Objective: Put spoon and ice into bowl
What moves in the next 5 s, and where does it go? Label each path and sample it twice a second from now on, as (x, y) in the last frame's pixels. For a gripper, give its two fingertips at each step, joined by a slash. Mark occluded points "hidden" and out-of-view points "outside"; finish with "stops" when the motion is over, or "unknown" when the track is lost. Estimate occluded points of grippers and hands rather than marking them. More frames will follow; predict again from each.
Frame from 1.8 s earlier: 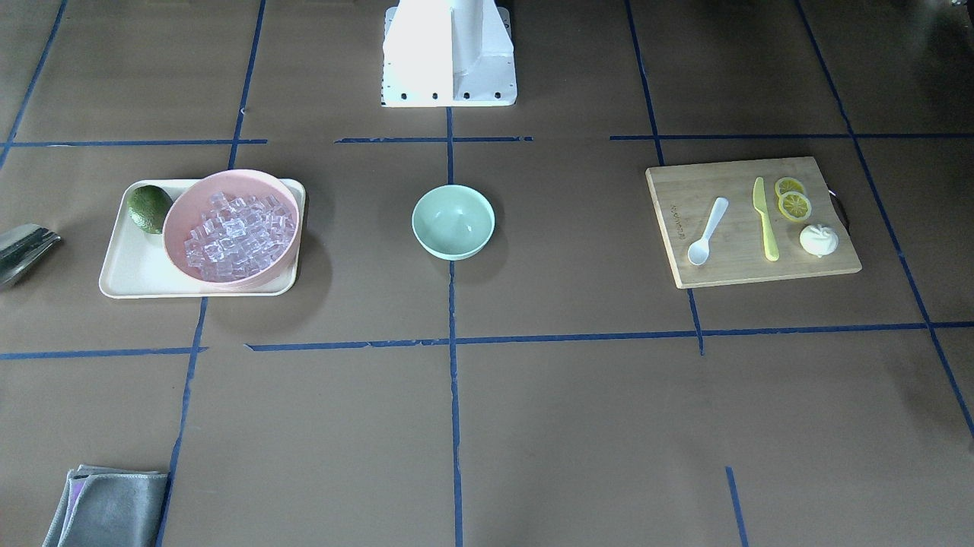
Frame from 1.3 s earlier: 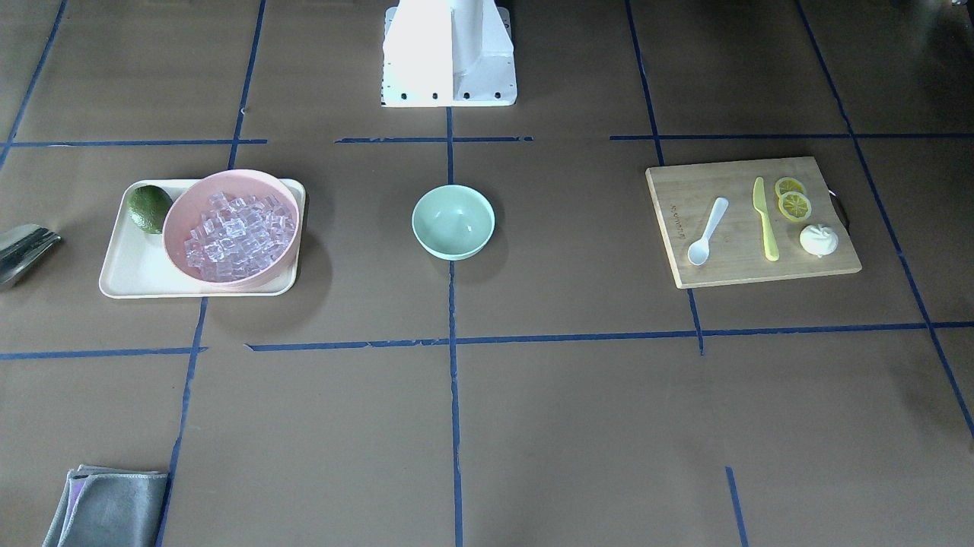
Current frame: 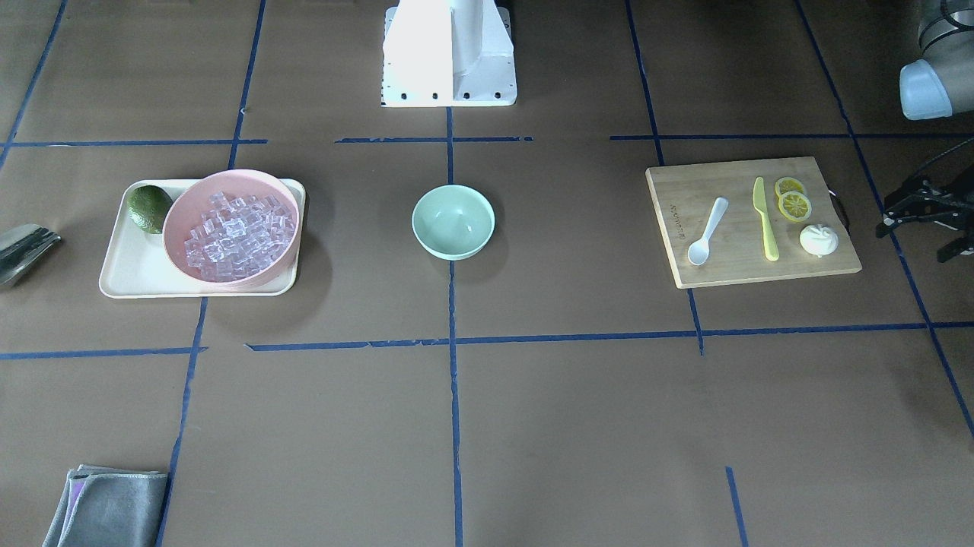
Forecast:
white plastic spoon: (706, 234) (706, 234) (706, 234) (706, 234) (706, 234) (706, 234) (695, 231) (667, 225) (640, 219) (558, 216) (444, 214)
robot's left gripper: (947, 258)/(888, 236) (835, 258)/(784, 233) (779, 262)/(731, 236) (759, 257)/(712, 230) (740, 254)/(694, 229) (729, 252)/(691, 232) (715, 248)/(699, 239) (706, 242)/(699, 238) (662, 225)/(654, 222) (533, 201)/(524, 198) (441, 215)/(432, 213)

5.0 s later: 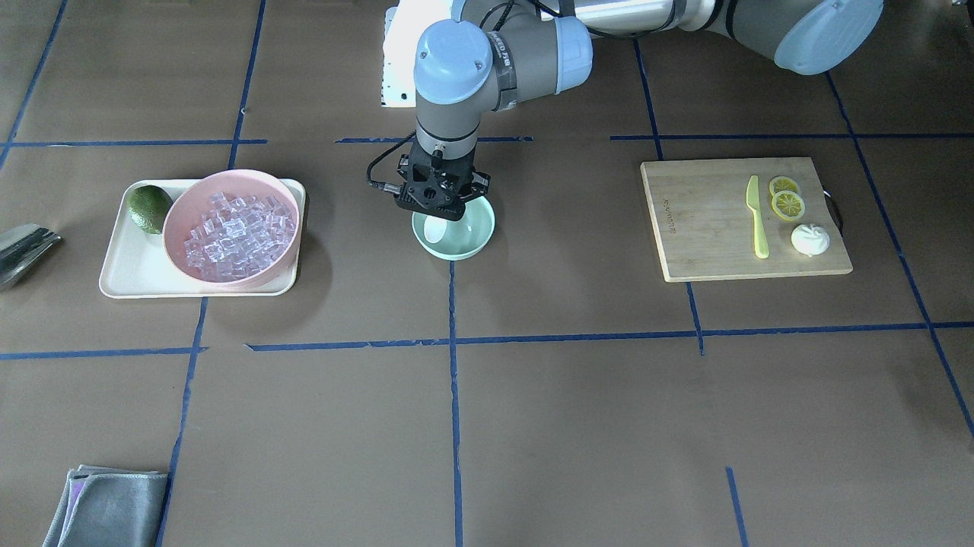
white plastic spoon: (440, 214) (453, 217) (457, 217) stops
robot's left gripper: (441, 215)/(432, 213) (453, 218)/(445, 217) (472, 219)/(445, 214) (506, 208)/(452, 196) (629, 215)/(572, 201) (848, 226)/(785, 207) outside/(945, 179) outside stops
robot's right gripper: outside outside outside outside outside outside outside outside outside (45, 186)/outside (176, 195)/(111, 211)

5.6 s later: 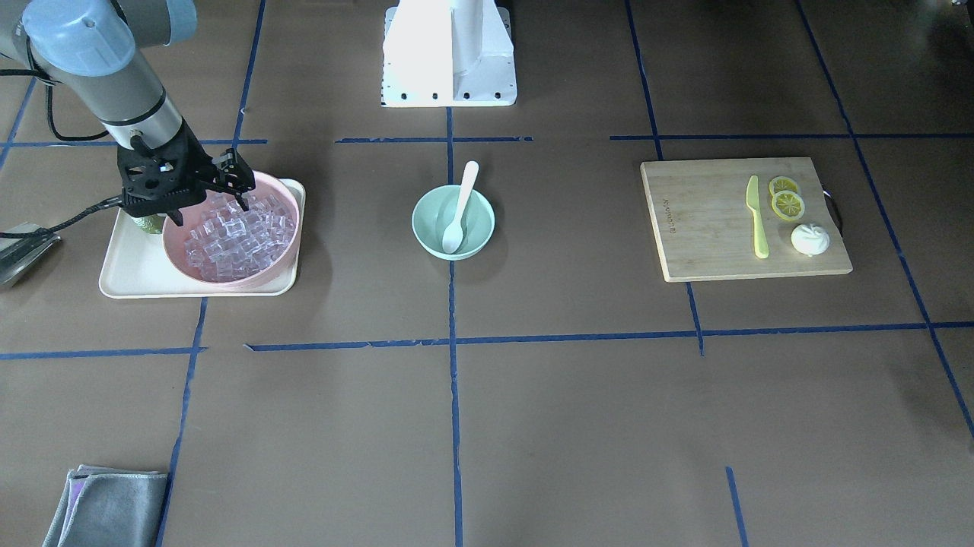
clear ice cube: (236, 226) (236, 226) (236, 226) (236, 226) (275, 226) (335, 224) (381, 222) (408, 219) (435, 216) (452, 218) (451, 230)
robot's right gripper: (246, 210)/(185, 224) (257, 217)/(201, 231) (258, 219)/(212, 230) (246, 225)/(230, 229) (274, 227)/(257, 230) (343, 224)/(327, 223) (432, 229)/(416, 226) (457, 223)/(441, 220) (459, 219)/(444, 217) (461, 219)/(445, 216) (476, 219)/(436, 212)

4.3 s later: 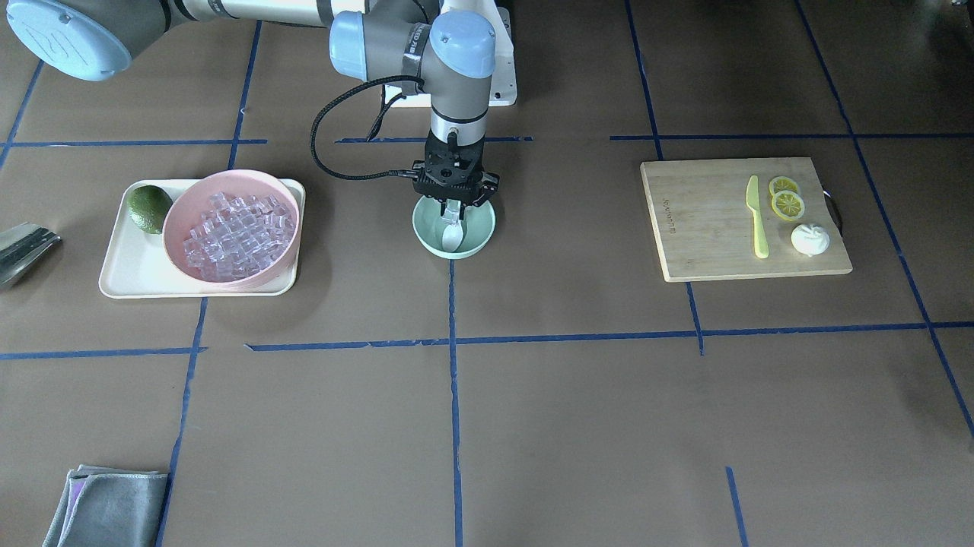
clear ice cube: (452, 214) (451, 226) (451, 237) stops
robot's right gripper: (460, 219)/(445, 216) (468, 220)/(442, 215) (481, 220)/(429, 213) (407, 245)/(349, 240) (237, 260)/(167, 265) (9, 231)/outside outside outside stops

